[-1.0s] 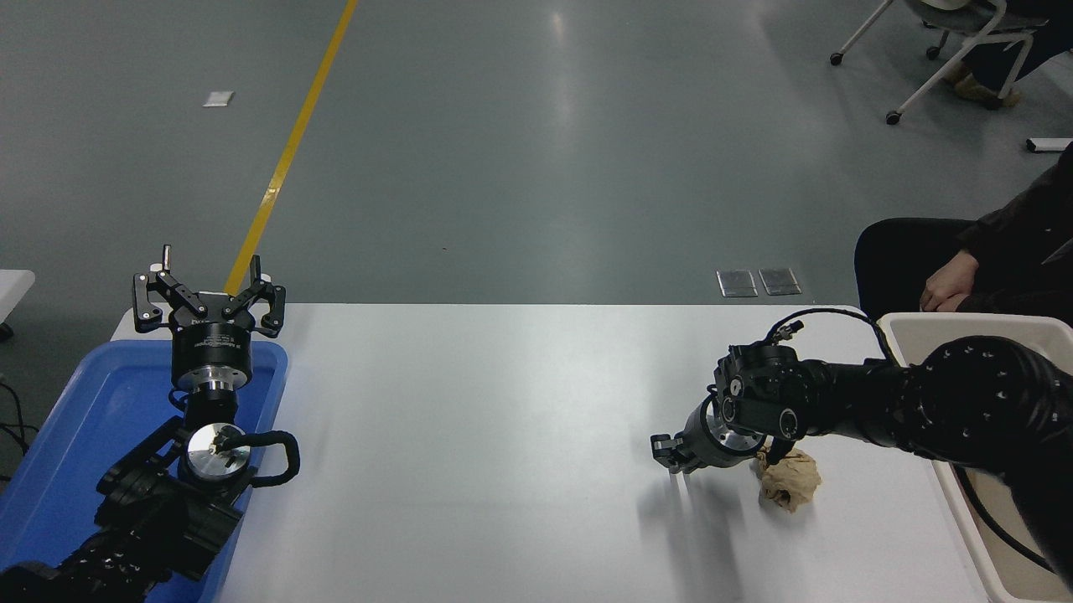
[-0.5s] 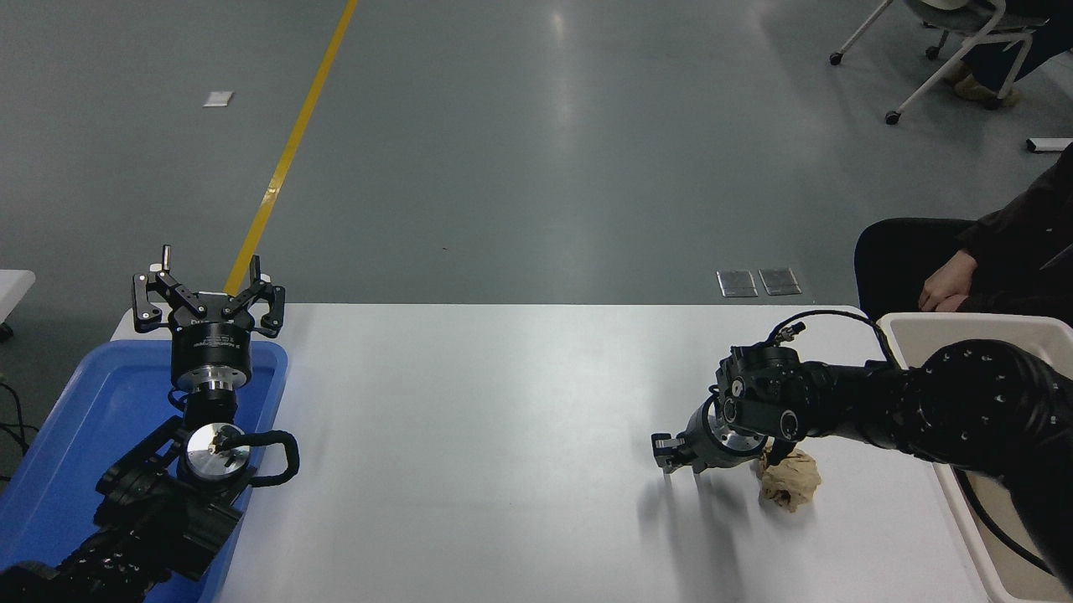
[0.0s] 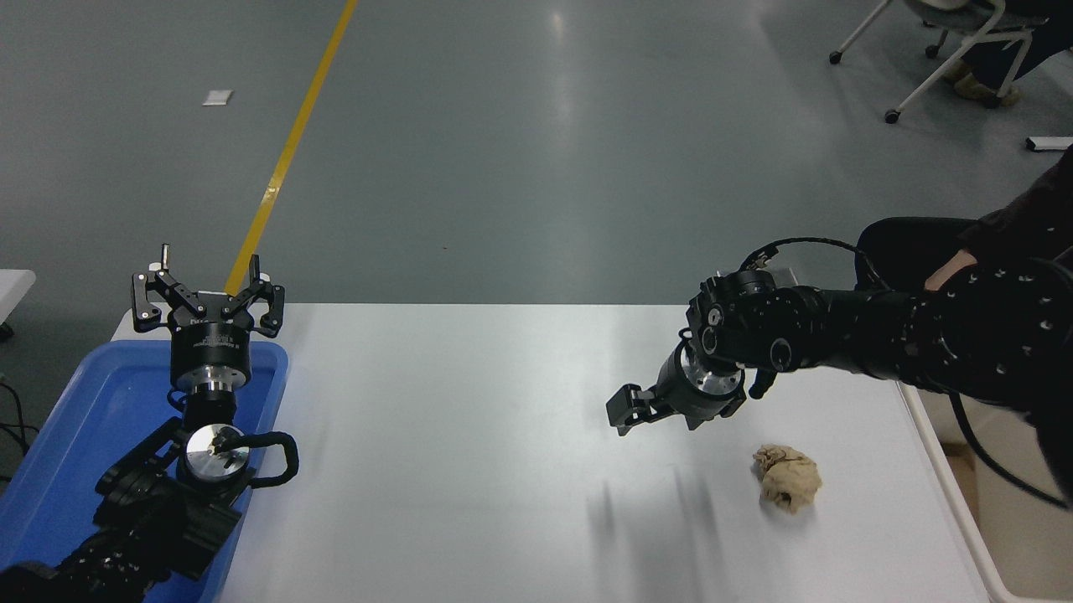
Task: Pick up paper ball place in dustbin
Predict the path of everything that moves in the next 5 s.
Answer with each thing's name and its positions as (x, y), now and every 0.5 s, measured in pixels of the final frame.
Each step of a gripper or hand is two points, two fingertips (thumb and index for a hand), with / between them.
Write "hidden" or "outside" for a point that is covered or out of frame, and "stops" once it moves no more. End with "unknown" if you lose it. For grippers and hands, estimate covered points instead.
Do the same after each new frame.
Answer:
crumpled brown paper ball: (788, 477) (788, 477) (788, 477) (788, 477) (788, 477) (788, 477) (787, 476) (799, 461) (878, 353) (972, 222) (1070, 121)
robot's right gripper: (628, 424)/(693, 419) (696, 267)/(773, 261) (821, 116)/(912, 123) (851, 245)/(943, 241) (811, 408)/(889, 401) (754, 457)/(823, 453) (769, 465)/(800, 463) (801, 461)/(801, 461) (895, 354)/(895, 354) (991, 189)/(991, 189) outside

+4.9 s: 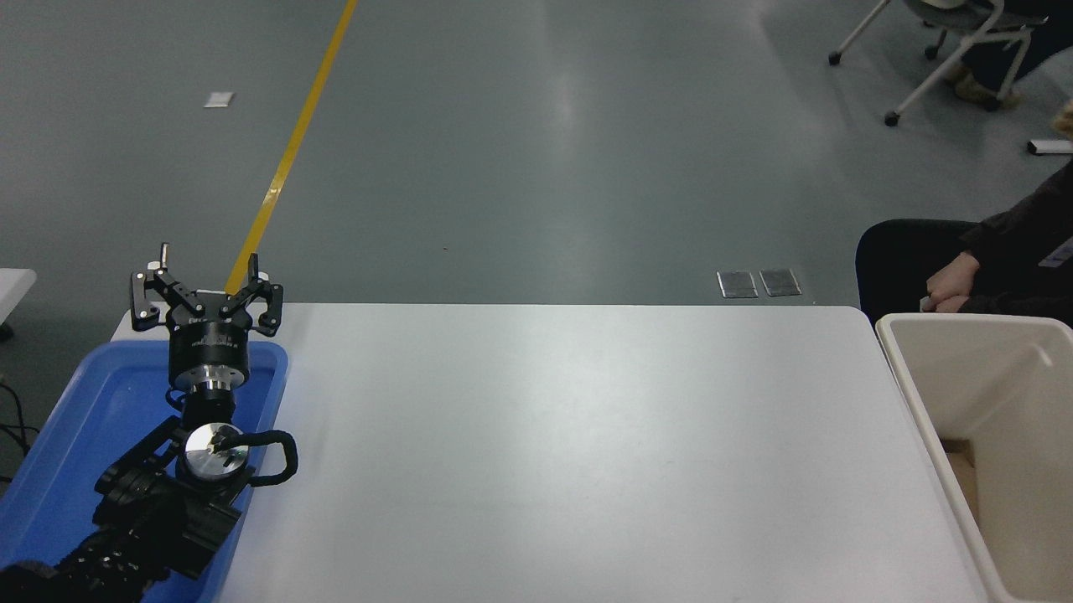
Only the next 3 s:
crumpled brown paper ball: (1070, 121) hidden hidden (1063, 454) hidden hidden hidden
left hand: (929, 290)/(925, 305) (929, 286)/(927, 302) (930, 290)/(929, 305) (929, 290)/(926, 305) (929, 290)/(925, 305) (966, 263)/(944, 251) outside
robot's right gripper: outside outside outside outside (1028, 440)/outside (974, 377)/(1050, 413) (839, 327)/(919, 341)

